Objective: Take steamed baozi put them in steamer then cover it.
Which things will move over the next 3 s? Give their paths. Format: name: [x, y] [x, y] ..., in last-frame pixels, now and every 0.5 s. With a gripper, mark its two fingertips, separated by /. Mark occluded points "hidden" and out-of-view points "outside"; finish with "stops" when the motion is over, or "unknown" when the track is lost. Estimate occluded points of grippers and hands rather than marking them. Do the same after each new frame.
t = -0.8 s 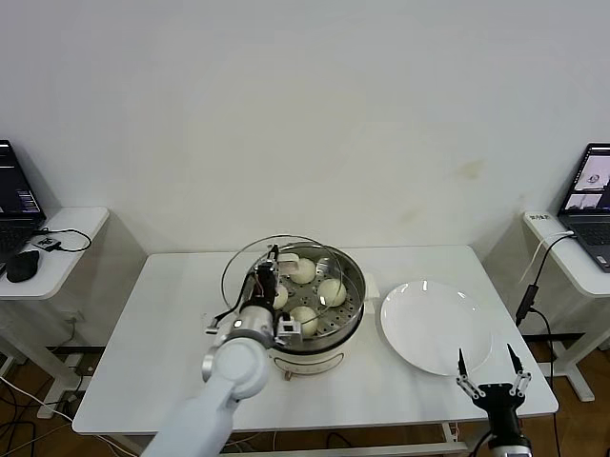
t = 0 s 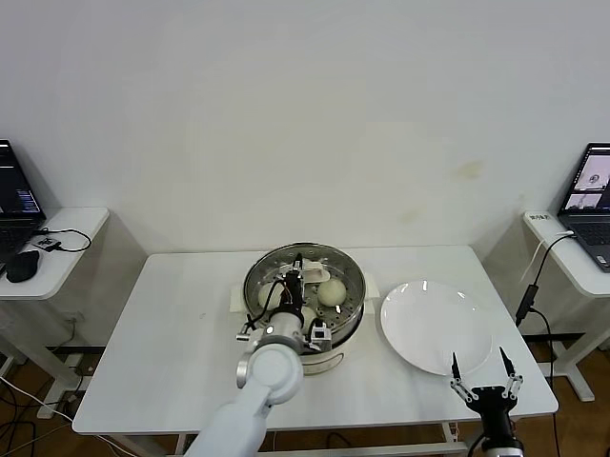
robot's left gripper: [300, 253]/[301, 256] [305, 254]/[305, 257] [304, 248]/[306, 268] [275, 261]/[289, 290] [189, 305]/[231, 322] [151, 362]/[196, 363] [149, 391]/[192, 388]
robot's right gripper: [503, 350]/[458, 353] [501, 350]/[456, 354] [498, 351]/[453, 355] [494, 353]/[450, 357] [479, 361]/[436, 368] [460, 378]/[418, 386] [447, 387]/[406, 396]

